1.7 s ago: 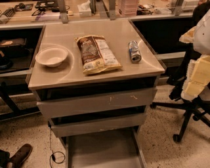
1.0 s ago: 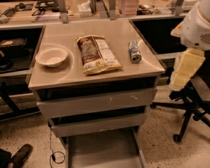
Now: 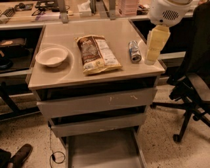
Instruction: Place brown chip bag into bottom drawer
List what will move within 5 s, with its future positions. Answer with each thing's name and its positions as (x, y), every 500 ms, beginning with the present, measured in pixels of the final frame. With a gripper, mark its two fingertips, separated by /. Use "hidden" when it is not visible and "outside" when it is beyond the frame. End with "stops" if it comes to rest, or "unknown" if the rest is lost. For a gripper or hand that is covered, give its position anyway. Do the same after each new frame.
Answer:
robot gripper: (149, 63)/(149, 54) (140, 62)/(140, 53) (130, 62)/(131, 51) (121, 61)/(123, 50) (111, 61)/(112, 50) (108, 61)/(108, 50) (107, 65)/(107, 53) (107, 70)/(106, 58) (107, 70)/(106, 58) (108, 70)/(106, 57) (106, 73)/(104, 59)

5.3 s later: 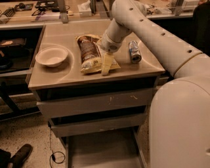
brown chip bag: (96, 54) (96, 54) (96, 53) (96, 53) (98, 51) (99, 50) (98, 55) (100, 59) (104, 65) (107, 72) (110, 81)
robot gripper: (104, 74)/(103, 60) (102, 71)/(102, 63) (102, 69)/(101, 64) (102, 69)/(101, 64) (102, 65)/(102, 61) (102, 62)/(102, 60) (103, 66)/(102, 63) (104, 69)/(104, 66) (109, 74)/(108, 72) (111, 80)/(111, 78) (114, 89)/(114, 87)

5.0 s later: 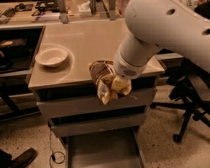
brown chip bag: (110, 81) (110, 98) (110, 116) (106, 129) (101, 151) (98, 165) (98, 165) (98, 165) (98, 164) (98, 164) (98, 162)
robot gripper: (114, 89)/(114, 87) (114, 105)/(114, 103) (114, 121)/(113, 119) (110, 133)/(110, 130) (105, 155)/(105, 153) (101, 167)/(101, 166) (101, 167)/(101, 166) (100, 167)/(100, 166) (100, 167)/(100, 165) stops

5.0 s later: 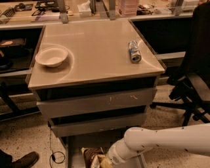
brown chip bag: (98, 162) (99, 160) (100, 157) (99, 157) (98, 156) (98, 154) (98, 151) stops
robot gripper: (101, 166)/(100, 164) (103, 164)/(102, 162) (104, 162)/(104, 160) (103, 162)/(102, 160) (101, 162)/(101, 160) (101, 159)/(100, 157) (100, 156)/(100, 154) (100, 156)/(100, 154) (100, 157)/(100, 155) (99, 159)/(99, 157) (99, 159)/(99, 157)

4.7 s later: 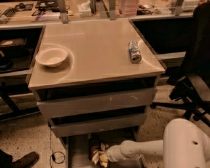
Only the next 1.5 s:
brown chip bag: (99, 151) (99, 151) (99, 151) (95, 154)
robot gripper: (99, 159)/(99, 157) (99, 159)/(99, 157) (99, 159)/(99, 157) (95, 164)/(98, 154)

